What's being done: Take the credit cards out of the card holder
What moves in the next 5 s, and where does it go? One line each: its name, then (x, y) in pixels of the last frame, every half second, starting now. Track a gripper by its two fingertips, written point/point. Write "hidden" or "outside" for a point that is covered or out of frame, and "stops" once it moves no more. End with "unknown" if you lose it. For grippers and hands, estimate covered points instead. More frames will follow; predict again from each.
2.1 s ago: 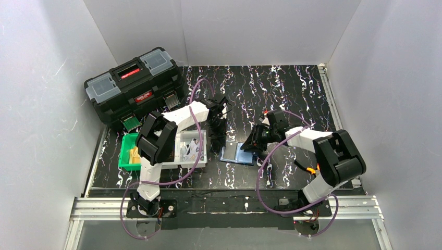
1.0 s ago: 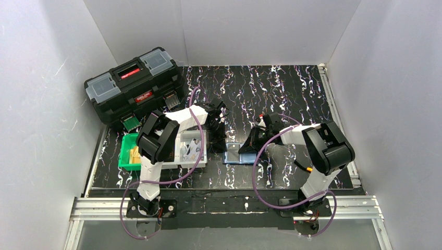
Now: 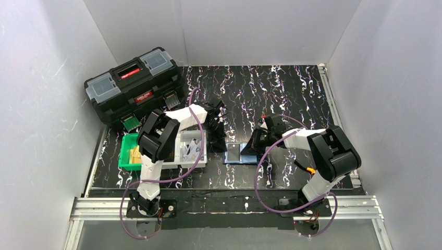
black credit card: (233, 152) (233, 152) (233, 152) (233, 153) (233, 153) (235, 154) (236, 154) (237, 155) (239, 154) (246, 156) (251, 156)
right gripper: (241, 153)/(244, 155) (240, 153)/(242, 155) (238, 154)/(241, 156) (237, 155)/(239, 157) (237, 155)/(239, 157) (240, 155)/(242, 157) (240, 155)/(242, 158) (239, 156)/(242, 158) (244, 155)/(246, 158) (250, 156)/(252, 159) (253, 157)/(256, 159)

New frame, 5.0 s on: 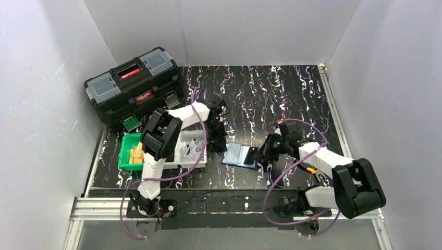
black credit card: (251, 156) (253, 155) (253, 150) (250, 145) (244, 137) (237, 129) (233, 131) hidden hidden hidden (165, 151)
left gripper: (222, 151)/(227, 149) (215, 143)/(222, 141) (215, 129)/(227, 126) (220, 131)/(231, 127) (227, 131)/(236, 127) (235, 130)/(241, 125) (230, 129)/(233, 126) (173, 131)/(177, 130) (171, 138)/(175, 137) (169, 140)/(176, 139) (168, 142)/(177, 141)
right gripper: (253, 157)/(256, 160) (254, 155)/(256, 158) (254, 150)/(256, 153) (251, 145)/(253, 147) (247, 137)/(249, 140) (241, 128)/(243, 131) (247, 121)/(247, 135) (249, 127)/(260, 136) (251, 129)/(265, 137) (251, 131)/(266, 139) (251, 134)/(267, 142)

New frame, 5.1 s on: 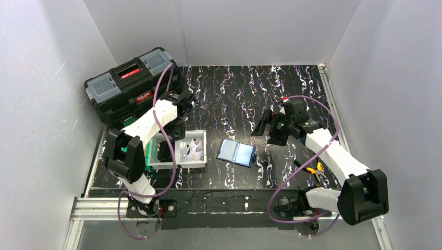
blue card holder: (235, 153) (235, 153) (235, 153) (235, 153) (235, 153) (235, 153) (236, 152) (238, 152) (248, 150) (240, 147) (228, 144)
left gripper: (168, 142)/(177, 142) (171, 134)/(189, 133) (185, 136)/(205, 133) (189, 137)/(210, 133) (193, 138)/(212, 134) (194, 138)/(213, 134) (196, 140)/(215, 137) (202, 146)/(219, 144) (207, 148)/(221, 148) (207, 144)/(223, 143) (197, 134)/(214, 132)
right gripper: (251, 135)/(267, 142) (250, 135)/(268, 143) (237, 138)/(255, 144) (230, 140)/(250, 145) (234, 143)/(252, 147) (240, 148)/(254, 150) (246, 150)/(256, 152) (254, 150)/(258, 152) (263, 145)/(266, 148) (251, 139)/(254, 141) (235, 134)/(238, 136)

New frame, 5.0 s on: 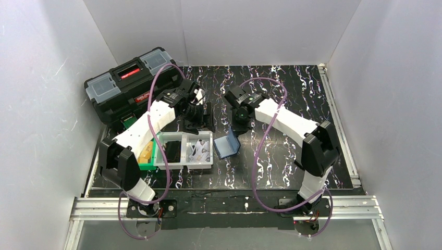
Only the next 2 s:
blue card holder: (227, 144) (235, 147) (243, 150) stops
right gripper: (234, 134)/(238, 136) (230, 142)/(234, 144) (226, 150)/(231, 153) (217, 141)/(233, 143) (228, 130)/(246, 134)

